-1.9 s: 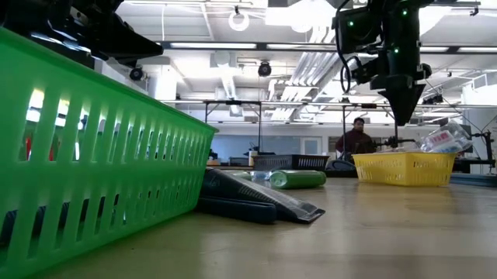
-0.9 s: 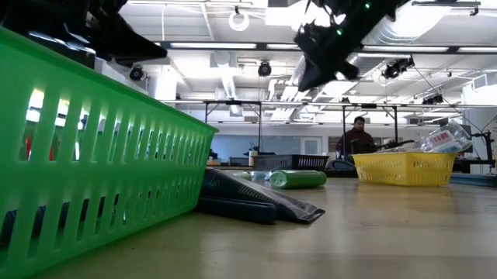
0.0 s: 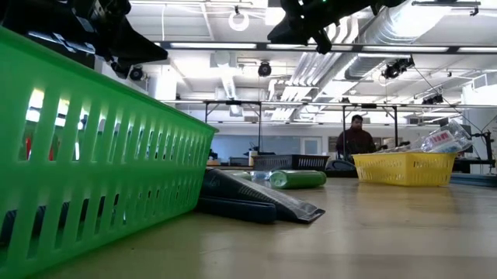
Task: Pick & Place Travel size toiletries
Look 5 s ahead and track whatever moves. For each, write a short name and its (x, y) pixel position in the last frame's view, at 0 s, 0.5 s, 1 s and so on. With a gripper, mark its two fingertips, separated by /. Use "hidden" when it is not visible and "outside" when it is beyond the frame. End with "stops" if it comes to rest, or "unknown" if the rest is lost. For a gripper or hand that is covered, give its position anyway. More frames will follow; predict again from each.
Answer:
robot's left gripper: (168, 54)/(168, 54) (168, 55)/(168, 55) (162, 70)/(162, 70) (161, 71)/(161, 71) (161, 72)/(161, 72) (162, 72)/(162, 72) (168, 54)/(168, 54) (149, 60)/(149, 60) (133, 55)/(133, 55) stops
robot's right gripper: (269, 38)/(272, 41) (269, 40)/(272, 42) (262, 33)/(264, 36) (266, 43)/(266, 43) (270, 53)/(270, 53) (279, 75)/(279, 75) (307, 59)/(307, 59) (321, 67)/(321, 67) (331, 63)/(331, 63) (312, 48)/(312, 48) (303, 83)/(303, 83)

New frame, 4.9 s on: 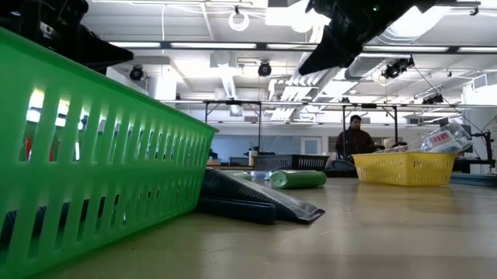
small green bottle: (298, 179) (298, 179) (298, 179) (298, 179) (301, 179) (306, 180) (310, 180) (309, 180) (310, 180) (309, 180) (309, 170)
robot's right gripper: (301, 74)/(301, 74) (298, 104)/(298, 104) (296, 105)/(296, 105) (294, 105)/(294, 106) (294, 116)/(292, 119) (303, 167)/(298, 165) (306, 181)/(300, 176) (305, 180)/(303, 178) (305, 187)/(307, 184) stops

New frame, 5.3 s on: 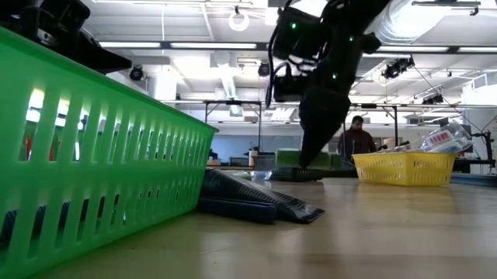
small green bottle: (308, 160) (292, 84) (283, 90) (287, 135) (290, 146) hidden hidden hidden hidden hidden hidden
robot's right gripper: (303, 164)/(304, 164) (284, 87)/(289, 91) (271, 90)/(279, 93) (281, 142)/(289, 141) (282, 149)/(292, 147) (278, 130)/(288, 130) (261, 89)/(267, 92) (248, 72)/(253, 77) (244, 64)/(244, 64) (273, 44)/(273, 45) (316, 49)/(316, 49)

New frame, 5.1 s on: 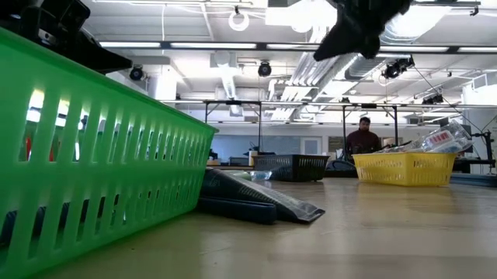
robot's left gripper: (132, 63)/(132, 63) (131, 62)/(131, 62) (131, 62)/(131, 62) (131, 62)/(131, 62) (131, 61)/(131, 61) (132, 66)/(132, 66) (158, 79)/(158, 79) (180, 76)/(180, 76) (189, 42)/(189, 42) (219, 65)/(219, 65) (237, 112)/(237, 112)
robot's right gripper: (316, 59)/(316, 59) (324, 65)/(324, 65) (331, 54)/(331, 54) (335, 75)/(335, 75) (359, 58)/(359, 59) (372, 55)/(372, 55) (372, 61)/(372, 61) (371, 56)/(371, 56) (370, 57)/(370, 57) (372, 64)/(372, 64) (374, 71)/(374, 71)

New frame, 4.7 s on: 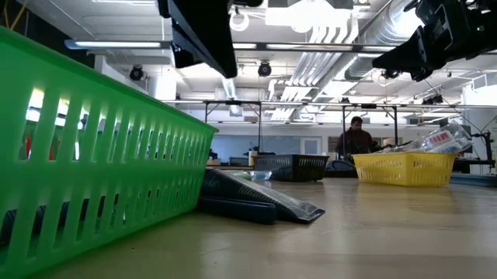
robot's left gripper: (233, 74)/(233, 74) (241, 141)/(241, 141) (242, 179)/(242, 179) (210, 188)/(210, 188) (188, 181)/(188, 181) (197, 160)/(197, 160) (249, 145)/(249, 145) (234, 173)/(234, 173) (225, 181)/(225, 181) (221, 182)/(221, 182) (198, 163)/(198, 163)

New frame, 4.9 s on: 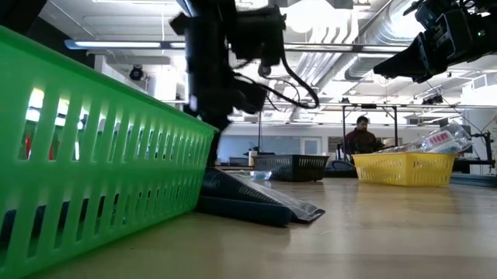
black razor: hidden hidden hidden hidden hidden hidden hidden hidden (208, 109) (206, 63) (171, 21)
robot's left gripper: (208, 170)/(208, 170) (187, 156)/(187, 156) (188, 156)/(183, 157) (191, 169)/(181, 169) (186, 186)/(175, 188) (186, 187)/(179, 188) (187, 186)/(184, 187) (191, 179)/(187, 180) (203, 112)/(202, 112) (204, 72)/(205, 69) (180, 15)/(182, 9)

